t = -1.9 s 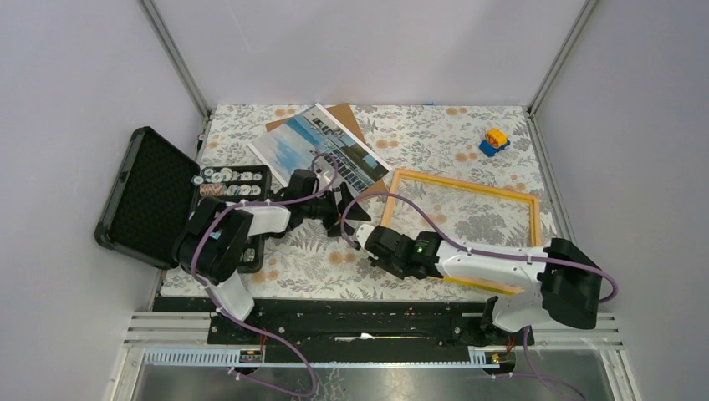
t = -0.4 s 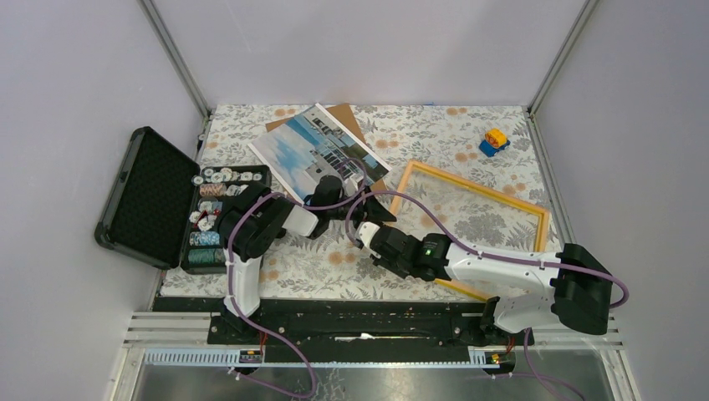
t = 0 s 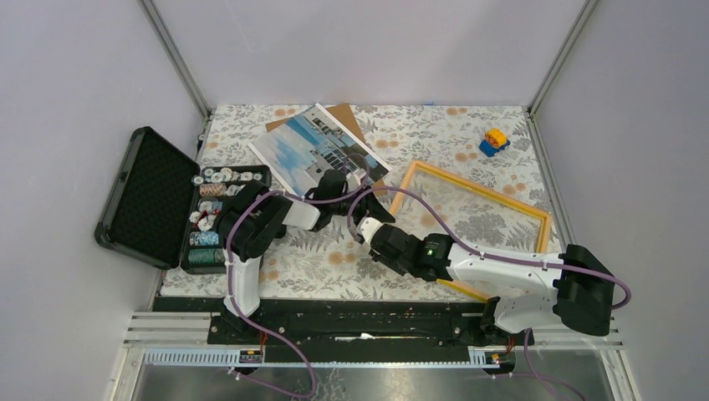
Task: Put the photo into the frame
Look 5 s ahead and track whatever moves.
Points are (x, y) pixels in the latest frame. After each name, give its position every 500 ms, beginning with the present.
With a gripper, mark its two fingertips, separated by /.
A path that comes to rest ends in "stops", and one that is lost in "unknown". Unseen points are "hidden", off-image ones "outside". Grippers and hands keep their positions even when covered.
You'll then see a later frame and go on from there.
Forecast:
yellow picture frame: (468, 233) (443, 207) (425, 201) (413, 192) (410, 189) (408, 186) stops
robot's left gripper: (391, 223)/(395, 219) (372, 197)/(375, 194) (354, 189)/(357, 186) (338, 185)/(341, 180) (336, 183)/(339, 178) (337, 183)/(340, 179) (337, 186)/(340, 181) (338, 187)/(340, 182) (338, 188)/(340, 182) stops
robot's right gripper: (393, 259)/(397, 252) (375, 245)/(401, 224) (460, 187)/(488, 202) (494, 213)/(511, 238) (469, 209)/(471, 233) (474, 189)/(468, 207) (470, 189)/(468, 194) (472, 187)/(468, 195) (472, 188)/(470, 193) (478, 179)/(470, 194) (475, 172)/(470, 182)

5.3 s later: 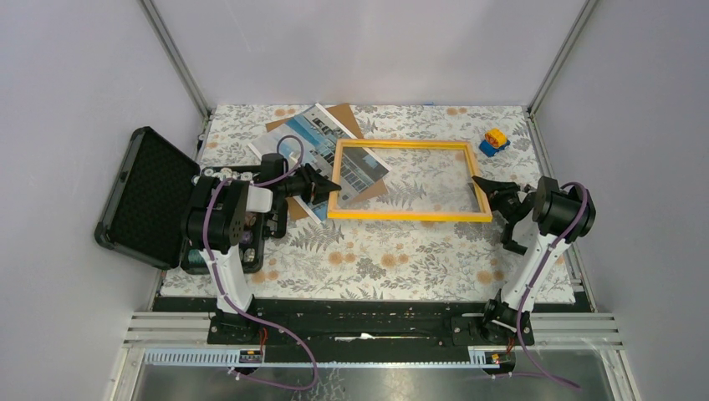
robot's left gripper: (340, 192)/(341, 187) (341, 190)/(343, 177) (339, 190)/(340, 176) (328, 186)/(331, 176) (329, 187)/(332, 182) (333, 184)/(337, 180) (334, 186)/(337, 183) (335, 187)/(338, 185) (335, 192)/(338, 189) (335, 194)/(339, 191) (338, 193)/(344, 190)
robot's right gripper: (473, 176)/(470, 182) (472, 179)/(469, 184) (472, 179)/(469, 184) (472, 178)/(469, 184) (471, 178)/(469, 184) (474, 178)/(472, 183) (476, 175)/(473, 180) (478, 170)/(475, 175) (478, 166)/(472, 175) stops

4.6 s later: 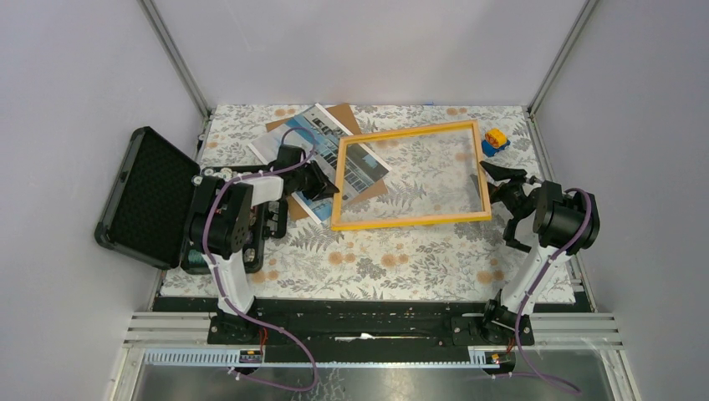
robot's left gripper: (335, 194)/(340, 190) (338, 194)/(346, 190) (335, 200)/(354, 192) (327, 190)/(348, 181) (328, 190)/(348, 181) (325, 188)/(345, 178) (327, 189)/(346, 178) (319, 185)/(342, 174) (321, 194)/(344, 182) (325, 193)/(348, 182) (325, 190)/(350, 182)
robot's right gripper: (480, 161)/(471, 174) (480, 162)/(470, 177) (476, 164)/(467, 179) (472, 166)/(464, 181) (467, 165)/(461, 176) stops

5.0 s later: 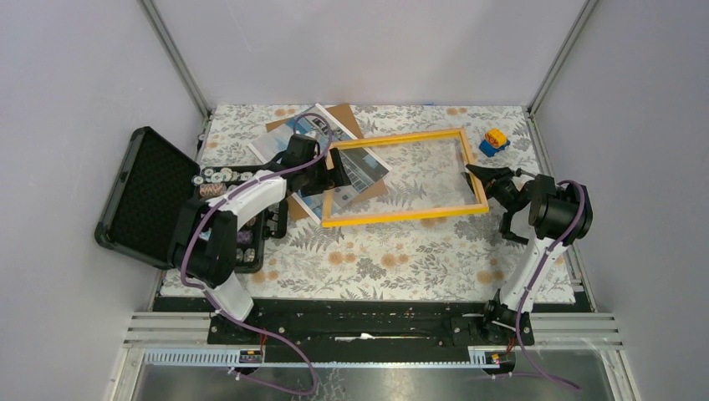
robot's left gripper: (325, 190)/(350, 182) (324, 185)/(354, 184) (327, 180)/(357, 188) (346, 181)/(374, 185) (323, 179)/(349, 172) (325, 187)/(350, 179) (322, 186)/(348, 178) (325, 190)/(350, 181) (330, 193)/(352, 182) stops
robot's right gripper: (466, 165)/(462, 171) (467, 165)/(463, 171) (466, 166)/(463, 172) (461, 168)/(458, 173) (461, 168)/(458, 173) (461, 168)/(458, 173) (461, 168)/(458, 174) (461, 167)/(458, 173) (462, 162)/(459, 168) (464, 158)/(459, 167) (465, 149)/(461, 156)

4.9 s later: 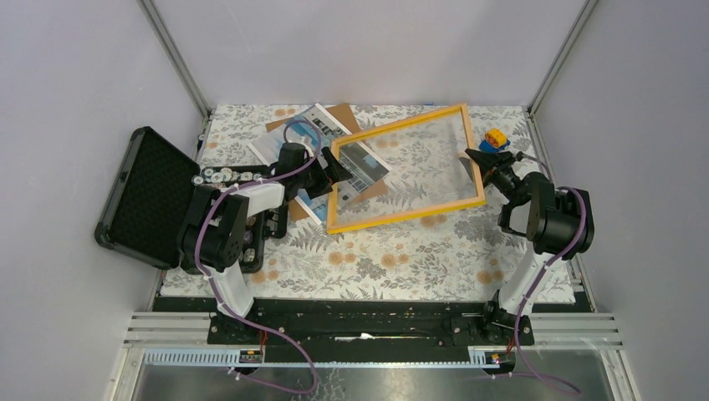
yellow picture frame: (403, 170) (408, 168) (405, 168) (401, 172) (403, 182) (404, 193) (403, 198) stops
robot's left gripper: (334, 190)/(353, 177) (338, 190)/(356, 177) (349, 195)/(369, 185) (344, 194)/(366, 185) (318, 182)/(341, 171) (316, 188)/(339, 177) (317, 192)/(339, 181) (316, 192)/(339, 182) (316, 192)/(338, 181) (281, 167)/(308, 155) (261, 169)/(287, 152)
robot's right gripper: (465, 150)/(460, 157) (467, 146)/(457, 160) (464, 147)/(454, 162) (463, 147)/(450, 168) (458, 167)/(454, 189) (462, 196)/(476, 217) (468, 206)/(481, 213) (478, 217)/(479, 217) (489, 212)/(515, 218) (368, 194)/(390, 206) (316, 207)/(328, 212)

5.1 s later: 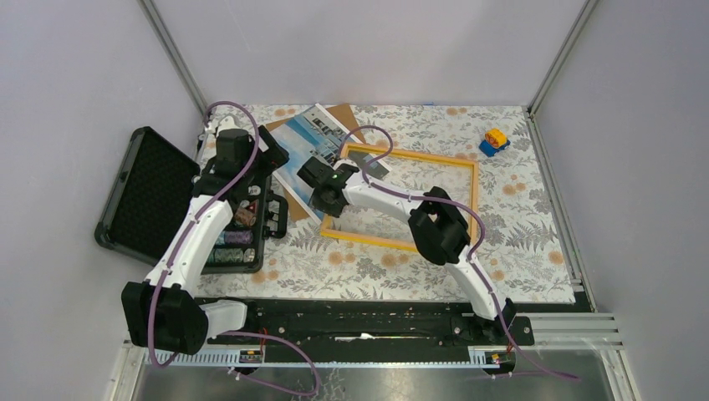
yellow picture frame: (403, 199) (403, 199) (406, 202) (437, 219) (462, 220) (468, 219) stops
robot's left gripper: (260, 170)/(285, 152) (262, 170)/(286, 152) (263, 171)/(286, 153) (267, 172)/(290, 154) (269, 172)/(291, 154) (276, 172)/(299, 155) (294, 180)/(316, 166) (308, 193)/(332, 183) (310, 203)/(333, 192) stops
robot's right gripper: (318, 207)/(331, 213) (323, 212)/(333, 215) (327, 213)/(329, 214) (355, 228)/(358, 229) (384, 237)/(387, 238) (377, 226)/(400, 229) (375, 171)/(400, 182) (369, 167)/(389, 183) (374, 155)/(393, 168) (368, 159)/(378, 167) (376, 166)/(376, 166)

